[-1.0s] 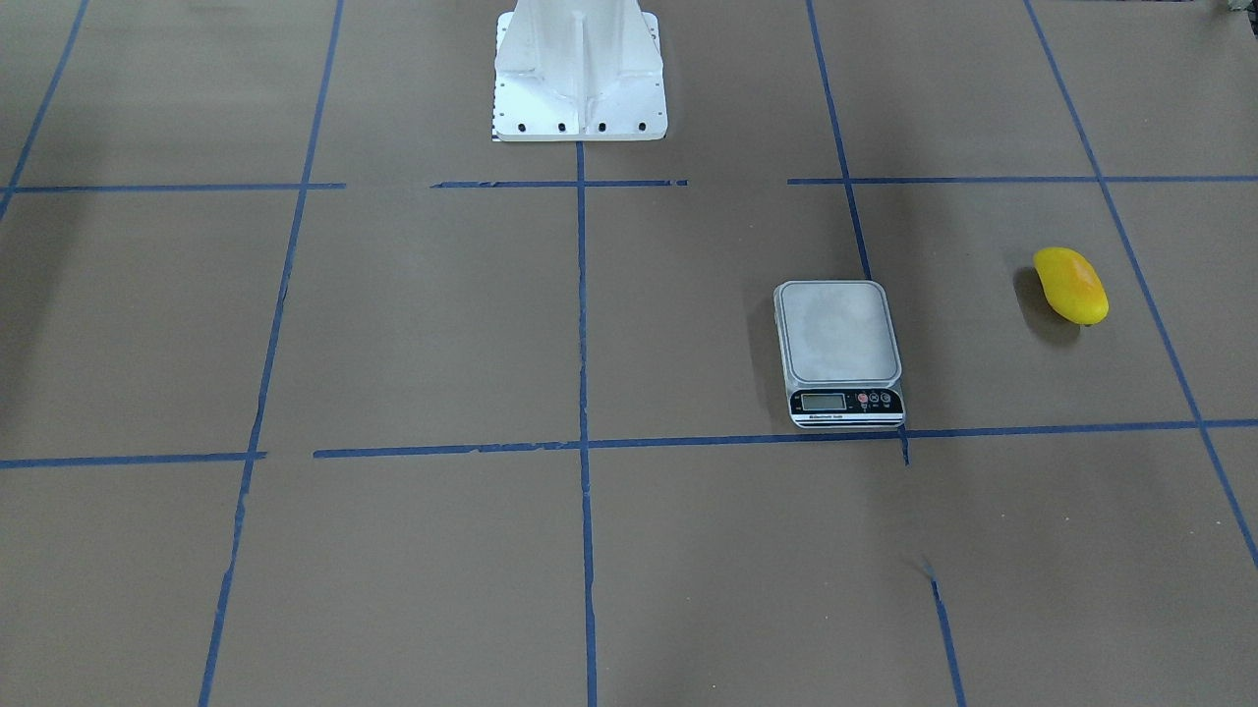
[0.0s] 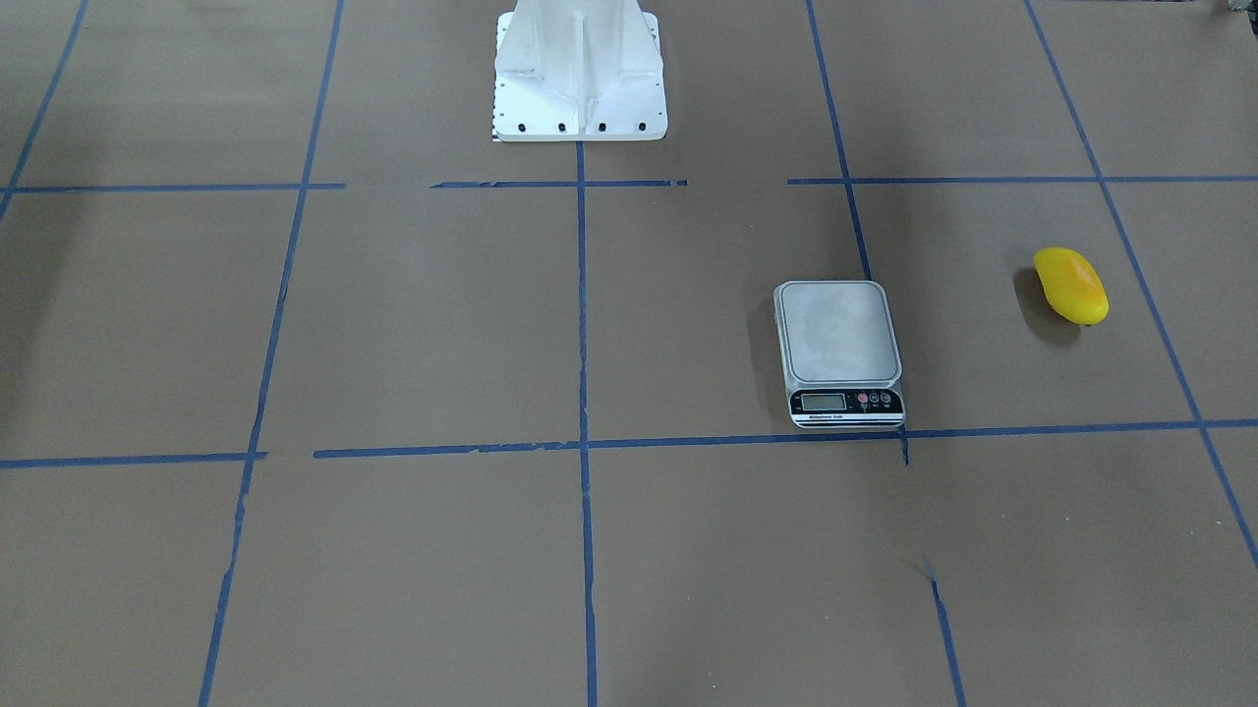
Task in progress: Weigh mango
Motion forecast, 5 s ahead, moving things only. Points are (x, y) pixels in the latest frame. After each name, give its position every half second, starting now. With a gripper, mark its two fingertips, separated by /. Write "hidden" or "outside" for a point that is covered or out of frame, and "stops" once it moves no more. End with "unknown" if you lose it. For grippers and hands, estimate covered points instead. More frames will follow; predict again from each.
yellow mango: (1071, 285) (1071, 285) (1071, 285) (1071, 285) (1043, 289) (998, 296) (953, 303) (914, 312) (878, 321) (843, 330) (843, 330)
black robot gripper: outside outside outside (1077, 293)/(1083, 271) (1043, 296)/(1049, 274) (989, 301)/(995, 278) (936, 306)/(942, 283) (900, 312)/(904, 288) (878, 319)/(879, 294) (857, 326)/(855, 300) outside

